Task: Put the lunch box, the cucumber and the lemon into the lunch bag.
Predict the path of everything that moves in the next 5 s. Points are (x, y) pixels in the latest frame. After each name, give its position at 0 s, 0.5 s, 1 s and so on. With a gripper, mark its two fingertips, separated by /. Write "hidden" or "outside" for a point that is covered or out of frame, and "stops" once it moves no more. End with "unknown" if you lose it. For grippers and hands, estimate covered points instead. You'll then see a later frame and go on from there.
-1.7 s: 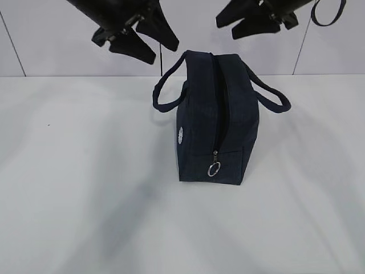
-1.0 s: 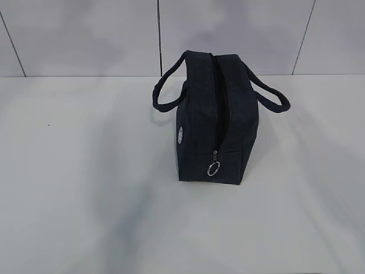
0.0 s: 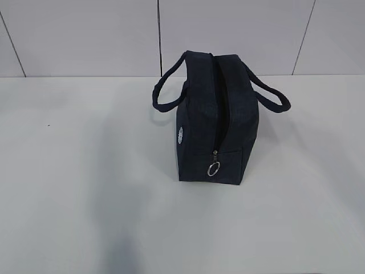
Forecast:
robot's right gripper: outside (315, 174)/(324, 167) (284, 155)/(292, 155) (254, 176)/(264, 176) (223, 174)/(235, 173) (199, 180)/(220, 181) (205, 175)/(227, 179) (206, 171)/(227, 176) (198, 166)/(219, 172) (202, 171)/(213, 174) (207, 172)/(208, 172)

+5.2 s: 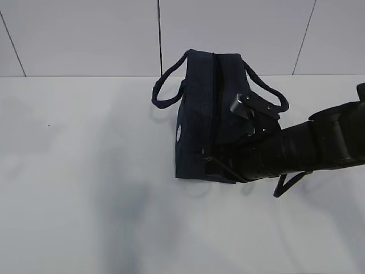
navy lunch bag: (214, 116) (213, 115) (208, 118) stops
robot's right gripper: (205, 171)/(205, 171) (202, 173)/(202, 173) (206, 165)/(206, 165) (197, 168)/(206, 168) (178, 164)/(198, 173) (184, 164)/(201, 173) (177, 156)/(193, 166) (183, 164)/(189, 167) (186, 166)/(186, 166) (190, 170)/(190, 170) (200, 177)/(200, 177)

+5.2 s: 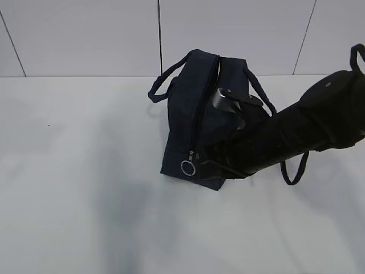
robot's right gripper: (200, 176)/(200, 176) (185, 198)/(197, 187) (205, 219)/(213, 207) (211, 181)/(218, 175) (209, 190)/(215, 172) (204, 198)/(212, 176) (194, 194)/(202, 172) (191, 189)/(200, 170) (188, 188)/(197, 168) (185, 190)/(193, 171) (175, 183)/(183, 170)

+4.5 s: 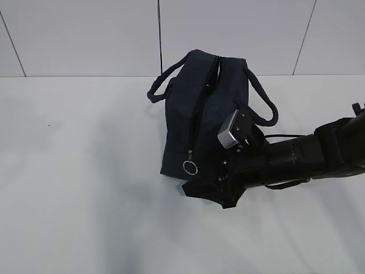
navy lunch bag: (206, 118) (203, 115) (201, 113) (199, 111) (198, 110) (198, 110) (198, 110) (198, 110) (200, 110) (206, 111) (213, 111)
robot's left gripper: outside outside outside outside outside (59, 100)/(77, 104) (110, 96)/(126, 94) (150, 118)/(163, 110) (161, 125)/(173, 115) (172, 122)/(183, 110) (189, 124)/(199, 110)
robot's right gripper: (184, 189)/(193, 171) (175, 183)/(183, 170) (176, 181)/(184, 170) (177, 166)/(183, 161) (177, 165)/(181, 161) (176, 165)/(181, 161) (175, 164)/(179, 161) (174, 164)/(179, 160) (175, 164)/(179, 161) (175, 167)/(183, 160) (179, 166)/(186, 160)

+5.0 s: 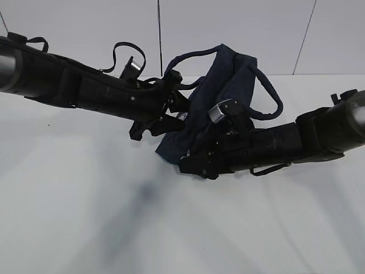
robot's left gripper: (189, 124)/(199, 110) (192, 123)/(201, 108) (193, 122)/(201, 108) (194, 121)/(202, 107) (194, 120)/(202, 107) (194, 120)/(202, 107) (195, 120)/(203, 106) (187, 114)/(194, 101) (151, 97)/(158, 85) (143, 73)/(151, 62) (132, 54)/(143, 46)
robot's right gripper: (179, 166)/(186, 160) (177, 165)/(182, 161) (177, 168)/(182, 163) (179, 170)/(184, 165) (183, 172)/(184, 171) (185, 182)/(185, 181) (183, 181)/(183, 181) (183, 169)/(183, 169) (183, 156)/(183, 156) (190, 135)/(190, 135) (199, 108)/(199, 108)

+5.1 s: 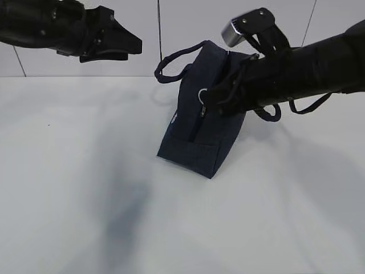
navy lunch bag: (209, 108) (209, 108) (209, 108) (209, 108) (209, 107) (212, 111) (207, 120) (198, 131) (196, 134) (191, 133) (172, 118)
robot's left gripper: (130, 54)/(141, 48) (150, 84)/(161, 86) (172, 91)/(184, 104) (172, 111)/(185, 121) (186, 118)/(186, 118) (191, 126)/(191, 126) (181, 138)/(181, 138) (171, 146)/(171, 147) (170, 148)/(171, 148) (155, 132)/(167, 138) (121, 39)/(137, 40)
robot's right gripper: (202, 102)/(202, 102) (208, 87)/(208, 87) (208, 86)/(208, 86) (208, 86)/(208, 86) (212, 83)/(212, 83) (221, 59)/(221, 59) (227, 52)/(227, 52) (225, 56)/(225, 56) (217, 67)/(217, 67) (214, 69)/(214, 69) (213, 68)/(214, 68)

